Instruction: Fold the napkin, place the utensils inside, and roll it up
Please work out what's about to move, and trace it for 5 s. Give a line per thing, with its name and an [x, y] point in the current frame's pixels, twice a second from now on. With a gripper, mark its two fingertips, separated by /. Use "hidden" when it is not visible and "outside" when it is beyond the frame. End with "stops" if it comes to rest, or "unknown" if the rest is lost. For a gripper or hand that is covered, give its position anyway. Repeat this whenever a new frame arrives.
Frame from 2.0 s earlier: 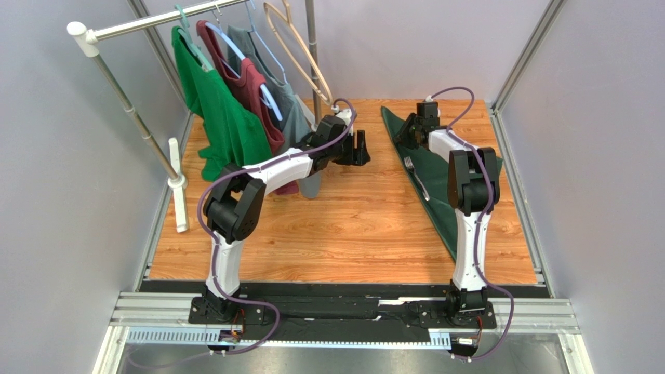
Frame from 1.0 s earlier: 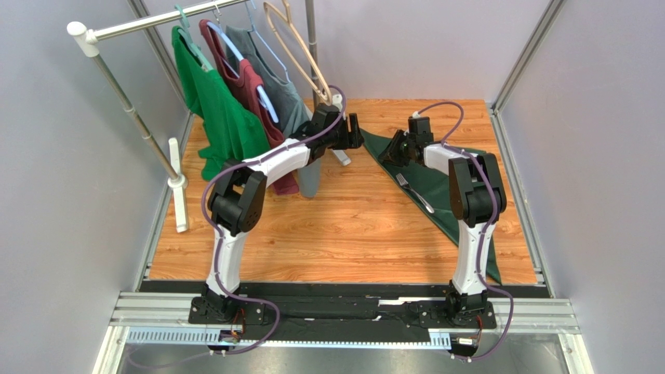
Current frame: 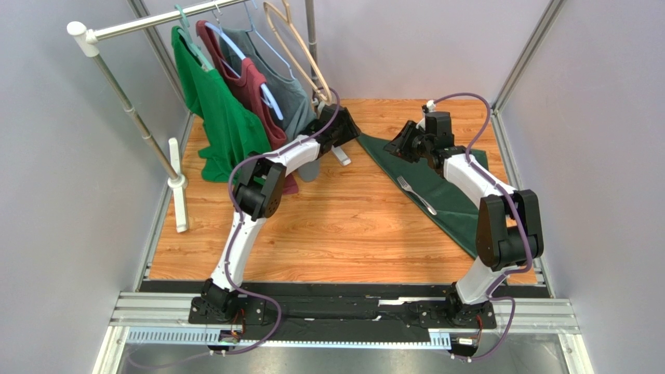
dark green napkin: [450, 191] [450, 191] [450, 191] [450, 191] [451, 191] [452, 191] [456, 193] [457, 193] [461, 195] stops
robot's left gripper: [349, 137]/[360, 131] [350, 141]/[360, 134] [353, 140]/[359, 136] [356, 139]/[358, 137] [360, 137]/[360, 137] [365, 136]/[365, 136] [379, 143]/[379, 143] [386, 148]/[386, 148] [416, 172]/[416, 172] [438, 189]/[438, 189] [447, 194]/[447, 194]
robot's right gripper: [386, 147]/[391, 150] [387, 142]/[391, 144] [386, 141]/[391, 144] [385, 140]/[390, 143] [391, 147]/[397, 150] [422, 151]/[428, 155] [431, 155]/[437, 159] [434, 162]/[441, 165] [438, 163]/[445, 167] [441, 168]/[449, 172] [442, 169]/[450, 173]

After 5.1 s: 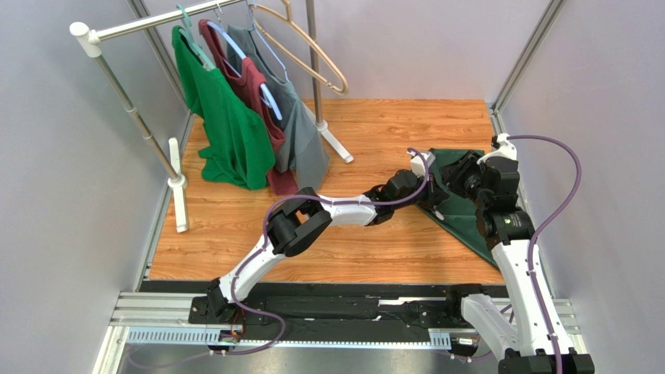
dark green napkin: [463, 198] [463, 199] [463, 199] [462, 199] [462, 199] [462, 199] [462, 199] [462, 199] [454, 200] [429, 201] [408, 202]
robot's left gripper: [450, 196]/[450, 196] [452, 206]/[452, 206] [451, 209]/[458, 211] [426, 196]/[441, 201] [400, 165]/[410, 166] [408, 176]/[417, 176] [410, 178]/[416, 177] [414, 180]/[414, 180] [405, 185]/[405, 185] [377, 191]/[377, 191] [356, 200]/[356, 200]
robot's right gripper: [442, 168]/[450, 173] [442, 169]/[449, 173] [442, 168]/[450, 173] [444, 172]/[453, 176] [440, 171]/[449, 175] [438, 169]/[447, 173] [436, 169]/[445, 173] [436, 171]/[445, 175] [436, 172]/[444, 176] [429, 177]/[437, 181] [426, 184]/[434, 188]

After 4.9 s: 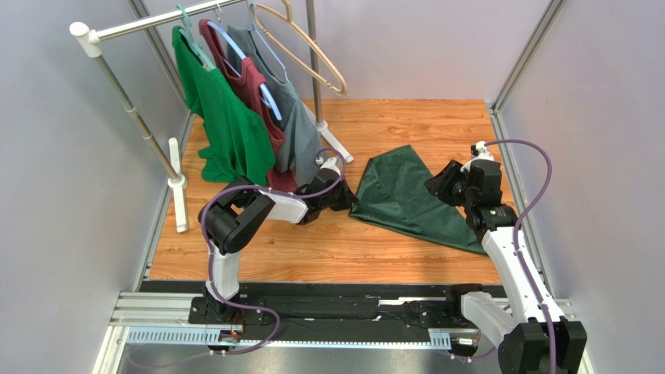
dark green napkin: [410, 202] [399, 204] [396, 204] [396, 204] [396, 204] [396, 204] [396, 205] [396, 205] [396, 204] [394, 202] [391, 200]
robot's left gripper: [357, 199]/[357, 199] [347, 208]/[347, 208] [331, 212]/[350, 207] [312, 200]/[335, 200] [311, 206]/[334, 208] [311, 207]/[334, 208] [312, 207]/[334, 209] [313, 207]/[335, 209] stops
robot's right gripper: [427, 183]/[435, 187] [437, 198]/[446, 203] [463, 224]/[472, 236] [475, 244]/[480, 257] [476, 240]/[480, 251] [476, 241]/[479, 249] [478, 245]/[481, 255] [477, 249]/[480, 257] [479, 246]/[479, 247] [480, 220]/[480, 220] [448, 202]/[448, 202]

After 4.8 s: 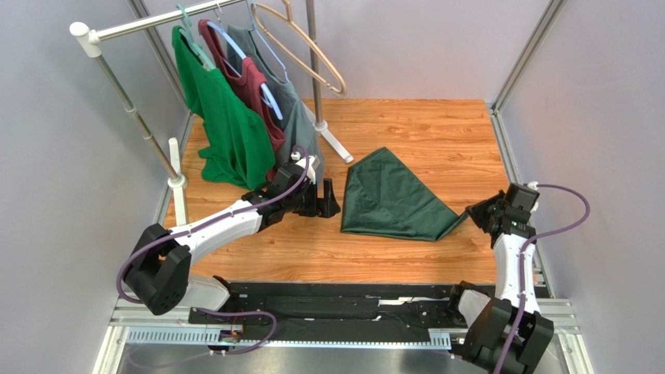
dark green napkin: [393, 201] [388, 198] [384, 197] [378, 195] stops
robot's left gripper: [317, 207]/[339, 209] [318, 209]/[340, 211] [316, 209]/[338, 211] [312, 214]/[333, 216] [309, 217]/[331, 217] [309, 216]/[331, 216] [310, 216]/[331, 216] [309, 217]/[331, 216] [308, 218]/[330, 217] [309, 215]/[330, 214] [322, 208]/[337, 207]
robot's right gripper: [468, 208]/[468, 208] [430, 197]/[430, 197] [396, 184]/[396, 184] [373, 184]/[373, 184] [358, 188]/[358, 188] [347, 202]/[347, 202] [343, 211]/[343, 211] [343, 218]/[343, 218] [339, 222]/[347, 219] [350, 210]/[369, 205] [388, 226]/[409, 228]

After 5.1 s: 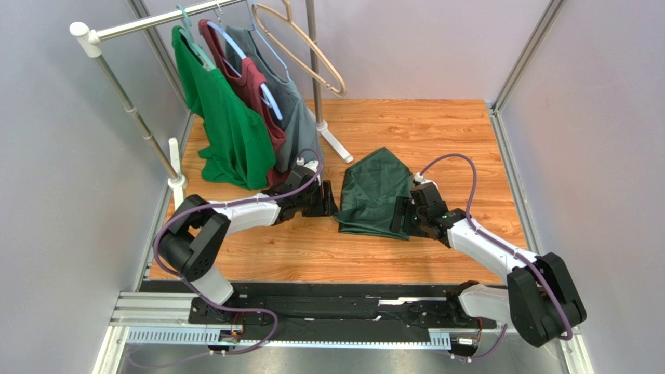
robot's left gripper: [324, 211]/[337, 210] [333, 212]/[341, 212] [330, 222]/[341, 221] [337, 225]/[345, 223] [338, 225]/[345, 223] [341, 226]/[348, 225] [344, 226]/[351, 225] [347, 226]/[353, 225] [351, 226]/[351, 226] [345, 226]/[345, 226] [333, 228]/[333, 228]
robot's right gripper: [391, 227]/[412, 230] [400, 228]/[411, 232] [404, 230]/[410, 232] [399, 226]/[415, 231] [386, 219]/[402, 220] [372, 223]/[387, 222] [372, 225]/[383, 224] [372, 223]/[382, 223] [372, 223]/[383, 223] [366, 222]/[380, 218] [350, 243]/[363, 230]

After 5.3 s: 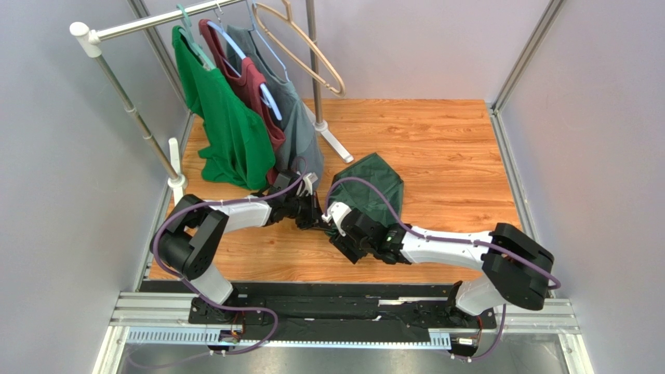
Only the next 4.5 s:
dark green napkin: [366, 202] [364, 203] [364, 203] [364, 203] [368, 207] [375, 213] stops
robot's left gripper: [330, 228]/[330, 228] [328, 229]/[328, 229] [328, 228]/[328, 228] [328, 228]/[328, 228] [326, 227]/[329, 226] [314, 223]/[324, 220] [301, 220]/[312, 219] [311, 213]/[321, 217] [324, 211]/[333, 218] [323, 211]/[332, 216]
robot's right gripper: [346, 250]/[358, 235] [339, 248]/[350, 232] [337, 245]/[347, 230] [338, 237]/[342, 230] stops

